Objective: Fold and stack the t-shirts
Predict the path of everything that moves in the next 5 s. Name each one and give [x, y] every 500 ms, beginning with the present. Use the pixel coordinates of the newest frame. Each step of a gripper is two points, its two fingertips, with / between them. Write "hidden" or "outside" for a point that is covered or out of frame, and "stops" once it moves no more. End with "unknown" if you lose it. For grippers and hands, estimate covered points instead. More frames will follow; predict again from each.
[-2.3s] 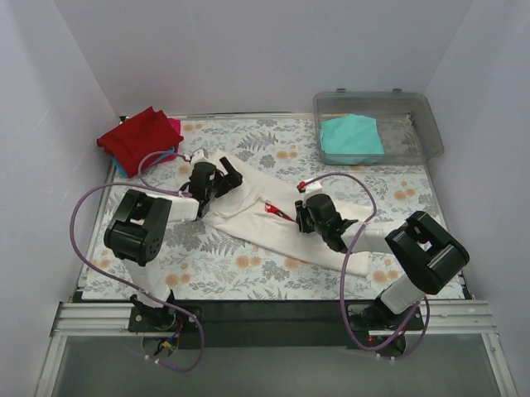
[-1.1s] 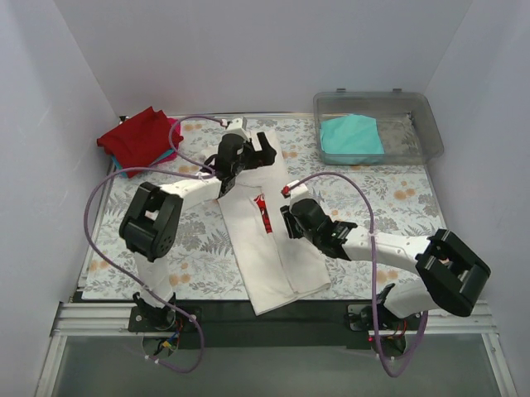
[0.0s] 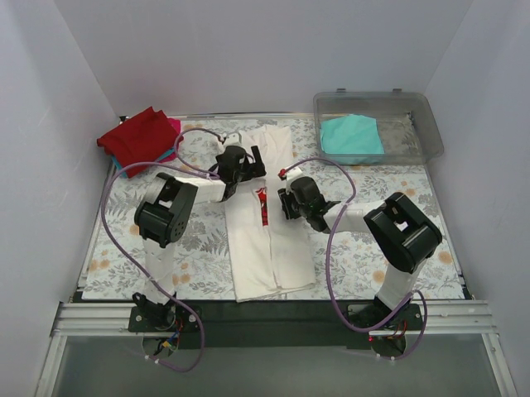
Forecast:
robot's left gripper: [238, 171]/[263, 166] [247, 165]/[271, 161] [221, 168]/[247, 163] [209, 235]/[234, 226] [216, 266]/[242, 260] [215, 278]/[243, 273] [214, 285]/[239, 280] [209, 287]/[234, 282] [213, 286]/[232, 282] [218, 286]/[229, 283] [227, 284]/[229, 284]
robot's right gripper: [283, 207]/[290, 203] [285, 206]/[292, 202] [280, 205]/[290, 199] [284, 250]/[299, 243] [294, 276]/[310, 270] [292, 282]/[309, 277] [286, 286]/[303, 279] [293, 283]/[298, 282] [299, 282]/[302, 281] stops

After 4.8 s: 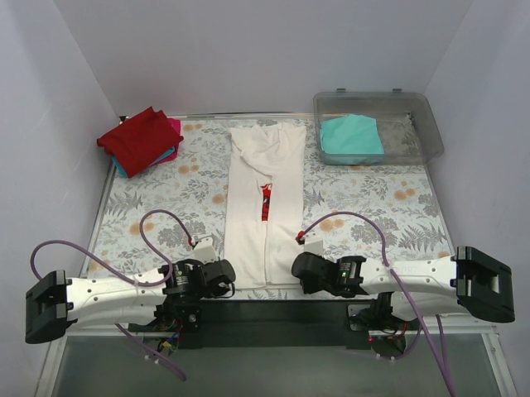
white t-shirt with red print: [266, 206] [266, 203] [267, 187] [266, 179] [266, 175] [266, 174] [266, 174] [266, 175] [264, 180] [265, 198] [264, 206]
robot's left gripper: [225, 285]/[228, 284] [236, 269]/[239, 268] [234, 226]/[236, 225] [236, 190]/[239, 189] [235, 179]/[238, 178] [234, 175]/[238, 174] [218, 166]/[242, 155] [244, 205]/[266, 199] [245, 216]/[268, 210] [239, 235]/[262, 226] [230, 245]/[256, 239]
robot's right gripper: [300, 282]/[303, 281] [294, 267]/[297, 266] [299, 232]/[302, 231] [292, 199]/[294, 198] [296, 188]/[299, 188] [295, 182]/[298, 181] [293, 164]/[310, 161] [285, 211]/[299, 206] [285, 216]/[299, 212] [280, 246]/[295, 240] [287, 238]/[304, 230]

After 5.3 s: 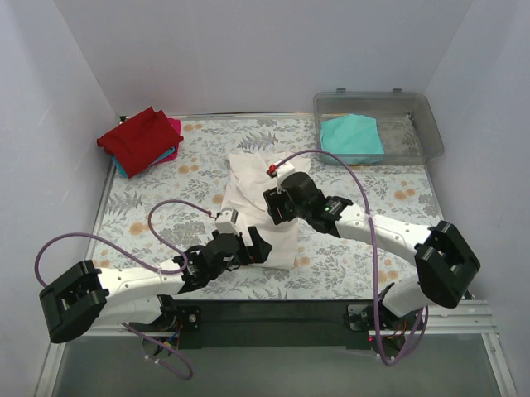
robot's left gripper: [246, 246]/[271, 245] [254, 250]/[279, 251] [254, 252]/[278, 252] [267, 257]/[291, 258] [261, 255]/[288, 255] [212, 272]/[243, 267] [216, 273]/[242, 268] [227, 270]/[250, 264] [232, 270]/[246, 266] [232, 271]/[244, 268] [230, 275]/[238, 273]
robot's right gripper: [268, 211]/[283, 202] [269, 220]/[278, 212] [274, 205]/[276, 203] [284, 200]/[295, 194] [304, 238]/[318, 233] [301, 253]/[316, 248] [304, 261]/[320, 257] [305, 267]/[315, 264] [307, 266]/[313, 265] stops

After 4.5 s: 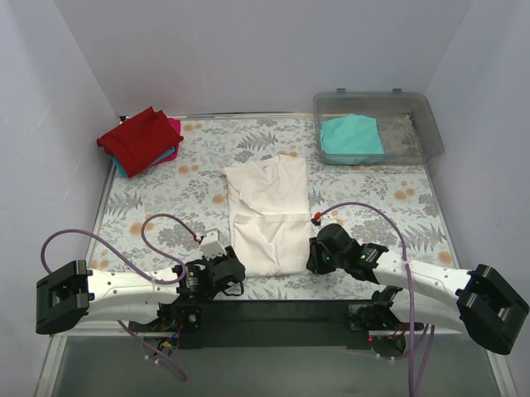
robot's left gripper: [232, 271]/[243, 268] [230, 275]/[238, 273] [236, 277]/[239, 277] [235, 271]/[237, 270] [239, 231]/[242, 230] [246, 236]/[249, 236] [238, 237]/[241, 237] [235, 213]/[237, 212] [227, 197]/[230, 196] [226, 195]/[228, 194] [204, 182]/[228, 170]
robot's right gripper: [306, 266]/[311, 264] [306, 265]/[310, 264] [305, 268]/[307, 267] [309, 268]/[312, 267] [301, 223]/[303, 222] [305, 233]/[308, 231] [310, 229]/[313, 227] [302, 197]/[304, 195] [297, 180]/[300, 179] [293, 175]/[295, 174] [293, 160]/[318, 151]

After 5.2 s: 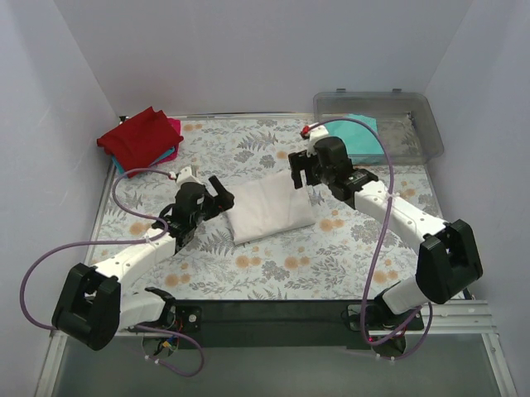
white t-shirt with red print: [269, 207] [269, 207] [269, 207] [270, 206] [271, 205] [264, 192] [248, 163] [210, 134] [173, 125] [157, 123] [149, 127]
robot's left gripper: [210, 206]/[232, 195] [217, 225]/[237, 213] [230, 220]/[247, 209] [245, 213]/[261, 202] [256, 208]/[266, 203] [253, 200]/[256, 198] [228, 159]/[231, 158] [199, 125]/[202, 124] [161, 114]/[164, 112] [140, 114]/[143, 112] [123, 120]/[126, 118]
robot's right gripper: [292, 175]/[316, 166] [286, 203]/[306, 194] [285, 208]/[304, 200] [283, 210]/[302, 202] [281, 211]/[299, 203] [283, 215]/[301, 207] [288, 216]/[308, 206] [290, 216]/[310, 206] [289, 216]/[309, 206] [287, 220]/[306, 209] [286, 220]/[304, 209]

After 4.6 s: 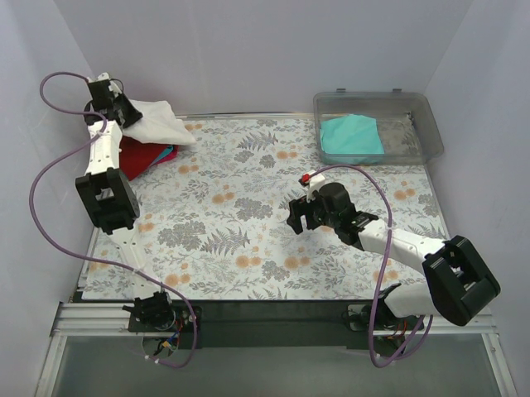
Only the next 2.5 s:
white t-shirt with red print: [155, 123] [147, 127] [141, 133] [139, 137] stops
robot's left gripper: [137, 117]/[140, 115] [120, 126]/[123, 124] [107, 149]/[126, 134] [107, 158]/[127, 137] [160, 171]/[186, 155] [163, 184]/[190, 171]
robot's right gripper: [287, 220]/[306, 210] [286, 220]/[304, 209] [285, 220]/[303, 208] [286, 220]/[305, 208] [293, 207]/[317, 195] [308, 195]/[337, 186]

